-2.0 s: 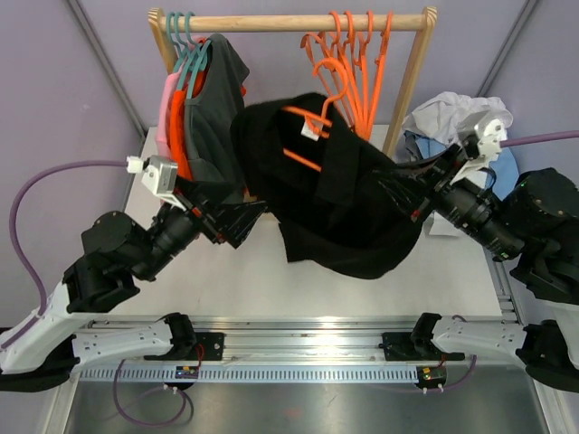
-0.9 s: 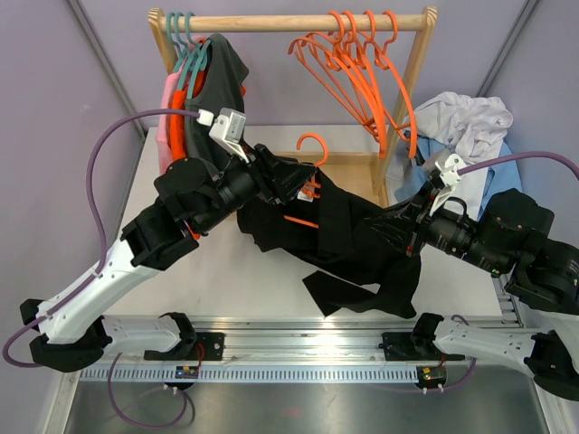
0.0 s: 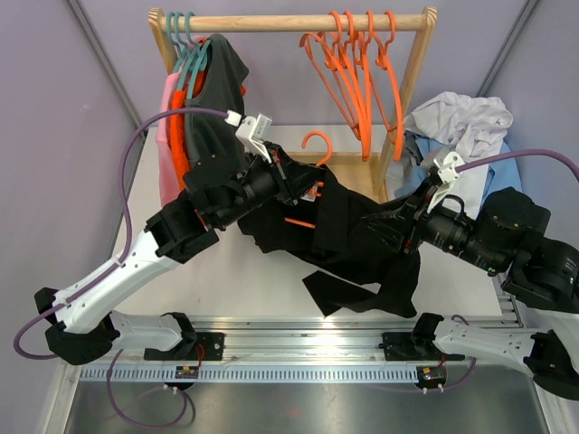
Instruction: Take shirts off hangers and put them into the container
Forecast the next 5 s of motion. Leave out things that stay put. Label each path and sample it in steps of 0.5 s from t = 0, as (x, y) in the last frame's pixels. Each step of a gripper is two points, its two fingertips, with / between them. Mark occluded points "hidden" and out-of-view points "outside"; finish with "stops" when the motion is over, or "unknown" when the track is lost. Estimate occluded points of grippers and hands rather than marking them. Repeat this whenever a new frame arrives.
black shirt: (336, 236) (321, 218) (323, 214) (339, 217) (349, 220) (331, 231) (319, 256) (320, 265) stops
orange plastic hanger: (313, 204) (291, 181) (285, 176) (289, 178) (294, 180) (301, 194) (321, 242) (324, 253) (316, 257) (324, 247) (332, 235)
robot's left gripper: (323, 169)/(323, 169) (295, 146)/(296, 146) (284, 137)/(285, 137) (272, 137)/(273, 137) (264, 140)/(265, 141) (276, 154)/(277, 154) (313, 197)/(313, 198) (329, 224)/(329, 224) (318, 226)/(319, 227) (322, 215)/(323, 216) (305, 199)/(333, 221)
robot's right gripper: (361, 217)/(370, 208) (356, 233)/(377, 209) (375, 227)/(375, 227) (467, 207)/(467, 207) (469, 198)/(469, 198) (388, 210)/(388, 210) (367, 223)/(371, 221) (387, 206)/(426, 191) (358, 238)/(386, 216) (336, 271)/(355, 255) (356, 259)/(358, 258)

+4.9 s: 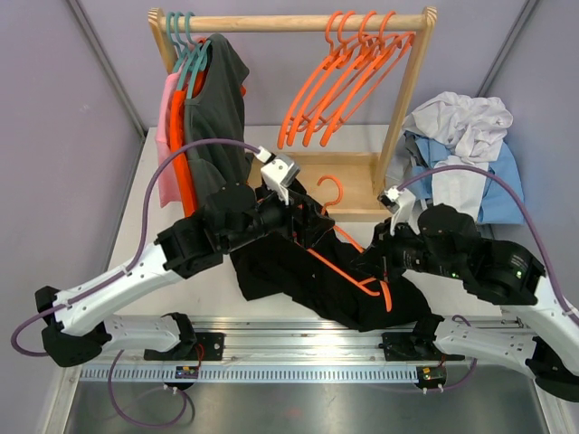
orange plastic hanger: (333, 242) (325, 185) (311, 129) (290, 100) (283, 84) (309, 66) (308, 63) (303, 77) (307, 78) (298, 78) (301, 79)
robot's left gripper: (306, 199)/(333, 221) (281, 195)/(303, 223) (264, 205)/(284, 231) (245, 211)/(264, 235) (236, 214)/(253, 238) (233, 214)/(250, 238) (234, 214)/(251, 238) (235, 215)/(252, 238) (237, 214)/(255, 237) (251, 223)/(273, 242) (252, 222)/(276, 240)
robot's right gripper: (354, 262)/(356, 261) (366, 222)/(368, 220) (341, 158)/(343, 157) (304, 128)/(307, 127) (284, 110)/(288, 109) (314, 86)/(317, 86) (313, 85)/(317, 85) (306, 99)/(309, 99) (285, 167)/(316, 152) (318, 272)/(348, 260) (320, 281)/(350, 279)

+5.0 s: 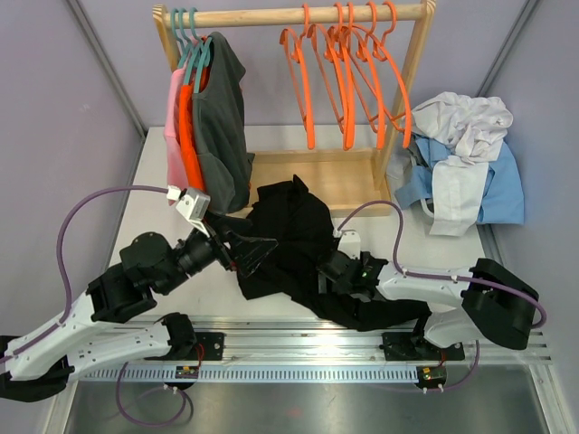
black shirt: (316, 263) (297, 256) (289, 251) (290, 252) (309, 251) (336, 247) (343, 250) (349, 253) (356, 256) (360, 248) (370, 228)
robot's left gripper: (252, 222)/(276, 240) (244, 225)/(267, 243) (233, 226)/(254, 244) (226, 225)/(246, 245) (225, 225)/(246, 245) (234, 222)/(256, 242) (243, 217)/(266, 238) (237, 218)/(258, 239) (232, 221)/(252, 243) stops
robot's right gripper: (324, 283)/(354, 280) (270, 264)/(297, 259) (243, 254)/(269, 247) (274, 253)/(275, 253) (315, 255)/(315, 255) (379, 226)/(379, 226) (397, 212)/(397, 212) (355, 239)/(355, 239) (333, 238)/(364, 239) (337, 245)/(348, 245) (369, 226)/(369, 226)

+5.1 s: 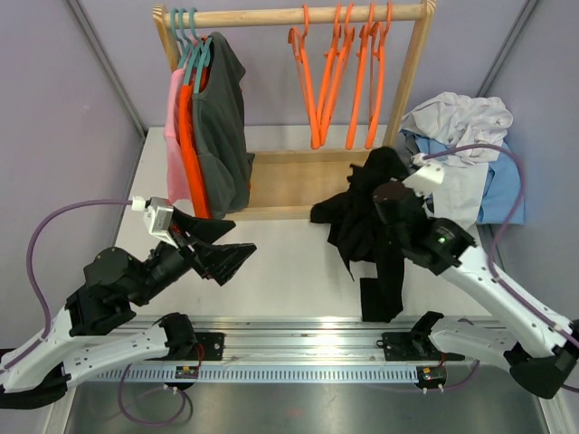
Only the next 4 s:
black shirt: (373, 222) (434, 167) (488, 99) (496, 75) (468, 133) (462, 149) (465, 150) stops
robot's right gripper: (389, 196)/(389, 197) (488, 142)/(489, 143) (535, 36)/(535, 36) outside (462, 142)/(462, 142) (450, 135)/(468, 152) (471, 71)/(500, 94) (417, 132)/(440, 119) (329, 193)/(341, 180)

